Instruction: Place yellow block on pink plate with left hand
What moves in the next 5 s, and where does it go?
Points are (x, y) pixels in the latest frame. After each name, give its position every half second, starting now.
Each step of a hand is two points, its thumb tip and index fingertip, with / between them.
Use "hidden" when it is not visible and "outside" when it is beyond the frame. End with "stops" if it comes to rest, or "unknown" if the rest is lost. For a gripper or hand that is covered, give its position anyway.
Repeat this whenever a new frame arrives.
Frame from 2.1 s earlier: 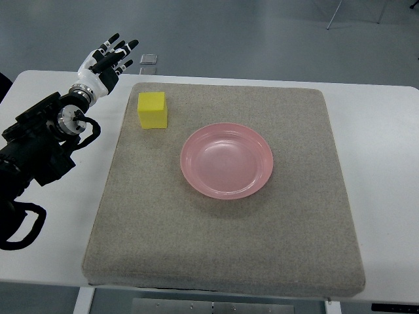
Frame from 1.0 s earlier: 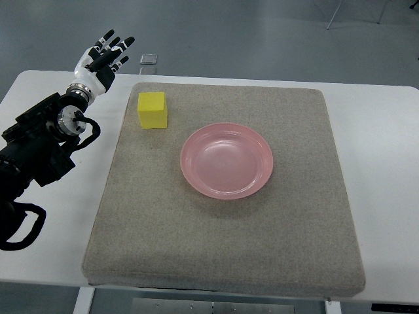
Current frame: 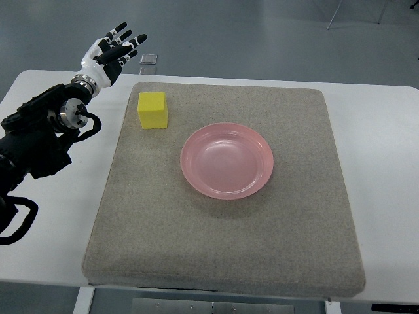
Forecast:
yellow block: (153, 110) (153, 110) (153, 110) (153, 110) (153, 110) (153, 110) (153, 110) (151, 110) (148, 103) (155, 93) (173, 89)
white and black robot hand: (147, 36)/(126, 23) (155, 57)/(139, 27) (157, 85)/(162, 44) (146, 110)/(169, 72) (144, 119)/(168, 82) (145, 122)/(167, 86) (148, 127)/(169, 92) (150, 126)/(169, 98) (150, 114)/(163, 92) (157, 104)/(168, 81) (175, 100)/(187, 76)

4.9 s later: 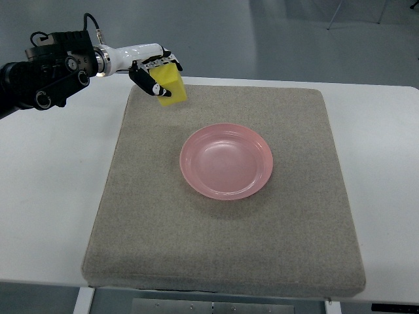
yellow block: (168, 84) (190, 109) (212, 133) (226, 151) (221, 150) (222, 149) (219, 145) stops
white and black robot hand: (171, 95)/(182, 71) (191, 120)/(206, 97) (210, 145)/(231, 124) (223, 162)/(246, 142) (218, 162)/(240, 142) (215, 159)/(249, 126) (207, 138)/(239, 97) (197, 114)/(223, 70) (169, 76)/(175, 30) (148, 38)/(129, 6) (143, 32)/(121, 9)

